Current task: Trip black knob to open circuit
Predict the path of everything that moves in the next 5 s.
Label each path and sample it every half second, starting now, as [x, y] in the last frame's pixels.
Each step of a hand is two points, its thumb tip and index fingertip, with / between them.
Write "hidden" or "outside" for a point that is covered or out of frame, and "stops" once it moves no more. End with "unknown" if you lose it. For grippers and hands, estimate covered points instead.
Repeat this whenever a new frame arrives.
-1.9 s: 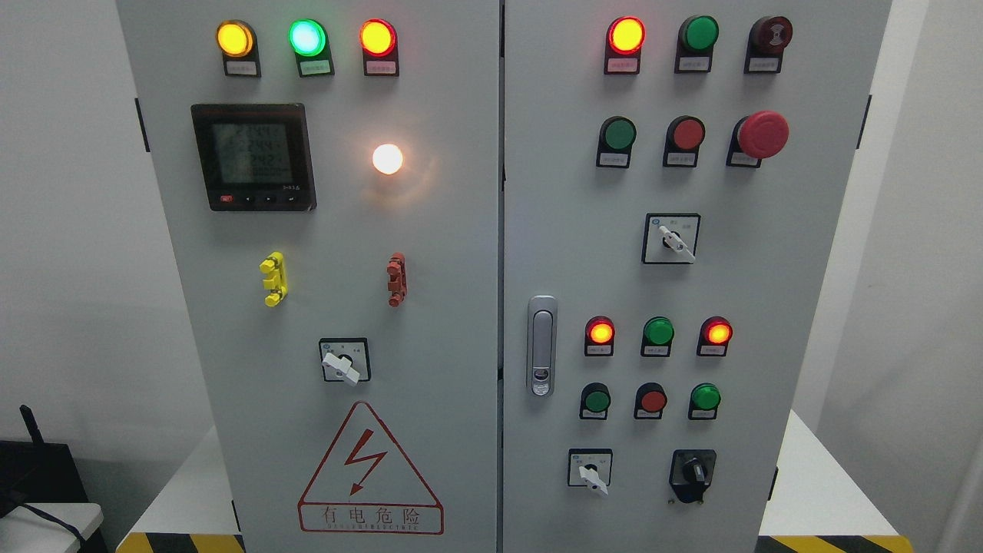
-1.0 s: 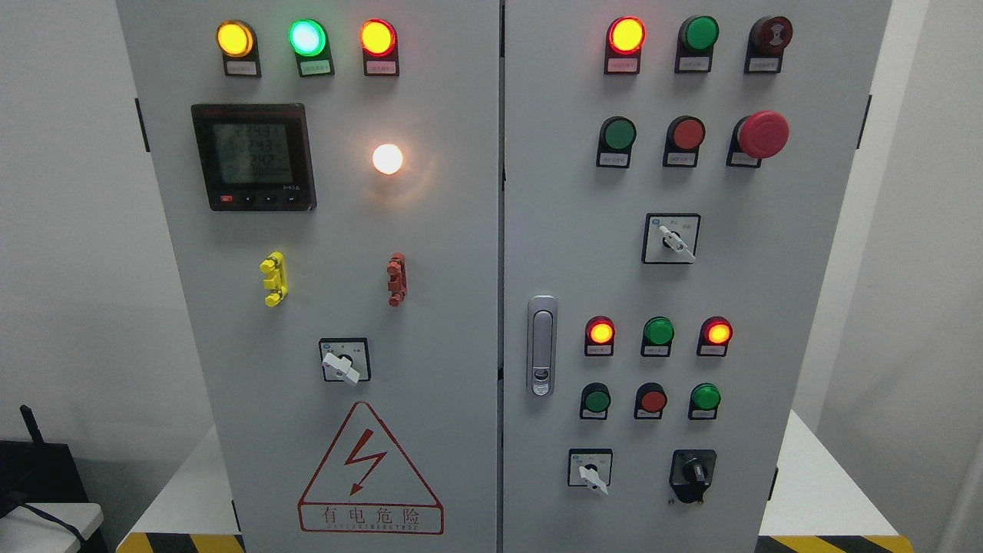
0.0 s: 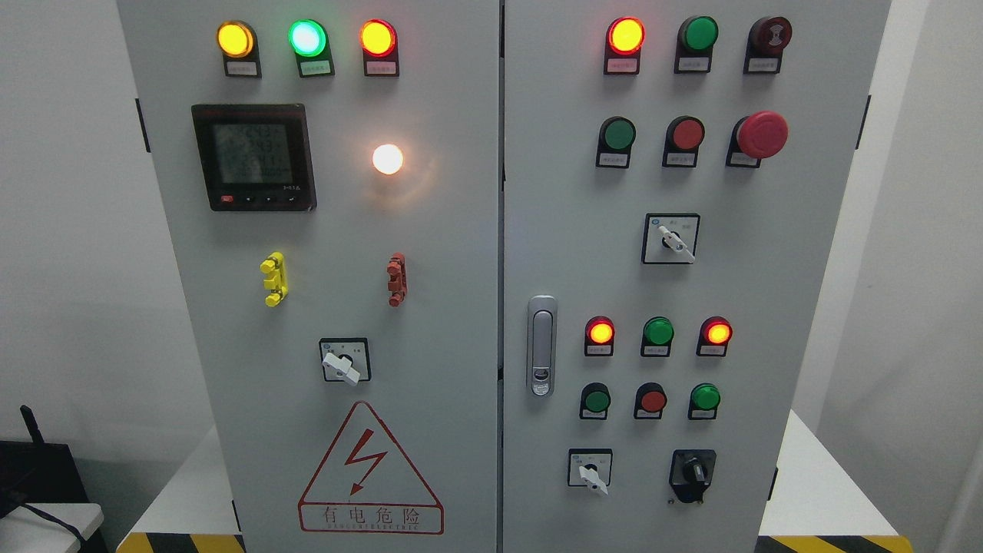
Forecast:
grey robot hand: outside outside outside outside outside outside outside outside [711, 542]/[745, 521] [696, 527]/[725, 512] [690, 520]/[717, 508]

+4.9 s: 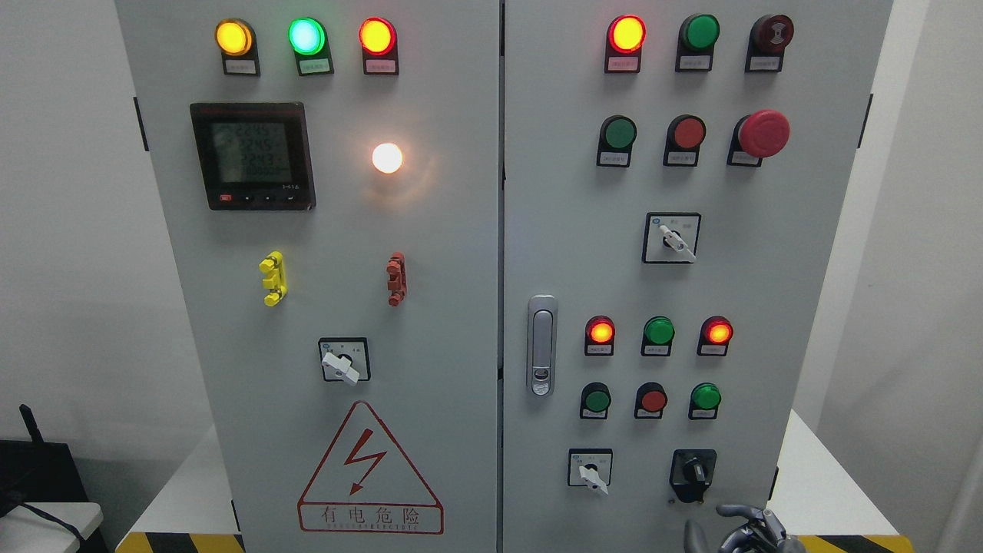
grey robot hand: [690, 521]/[717, 508] [690, 515]/[718, 505] [692, 507]/[721, 497] [695, 499]/[722, 489] [693, 495]/[718, 486] [688, 492]/[712, 485] stops

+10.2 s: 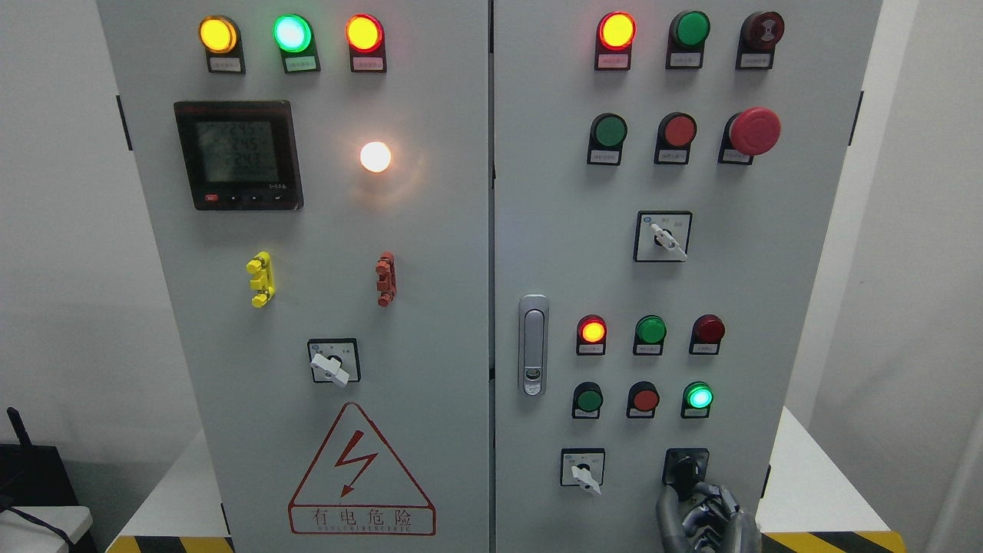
grey robot hand: [667, 488]/[696, 485] [668, 488]/[696, 485] [669, 488]/[696, 485] [670, 489]/[696, 485] [671, 490]/[697, 485] [671, 490]/[697, 485] [669, 491]/[697, 485] [668, 495]/[699, 487] [675, 511]/[708, 495] [682, 541]/[713, 515] outside

